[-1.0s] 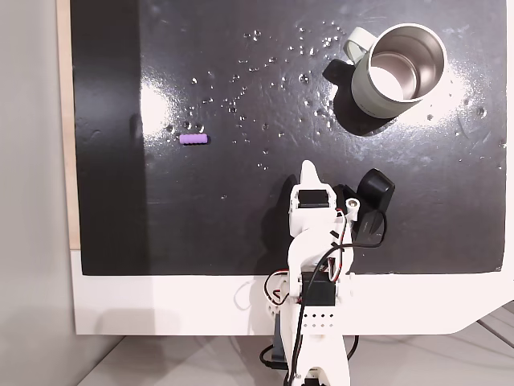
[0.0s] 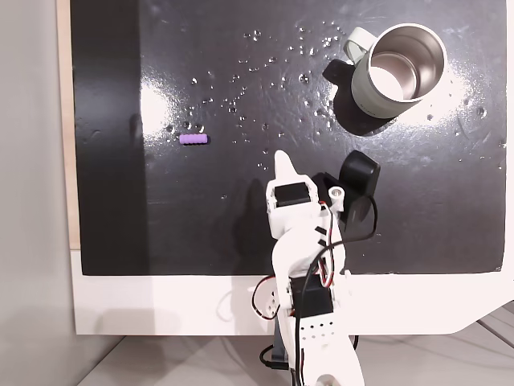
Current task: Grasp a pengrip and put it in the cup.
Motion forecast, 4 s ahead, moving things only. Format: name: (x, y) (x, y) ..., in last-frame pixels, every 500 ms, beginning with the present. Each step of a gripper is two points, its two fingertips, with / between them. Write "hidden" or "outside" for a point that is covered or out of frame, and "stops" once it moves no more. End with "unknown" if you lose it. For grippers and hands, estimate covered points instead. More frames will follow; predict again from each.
purple pen grip: (194, 139) hidden hidden hidden hidden hidden hidden hidden (406, 60)
gripper: (283, 158)/(283, 158) (217, 135)/(217, 135) (183, 136)/(184, 123) (196, 142)/(198, 126) (194, 150)/(195, 136) (200, 147)/(200, 146) (220, 112)/(220, 111) (322, 84)/(323, 83) (403, 68)/(403, 67)

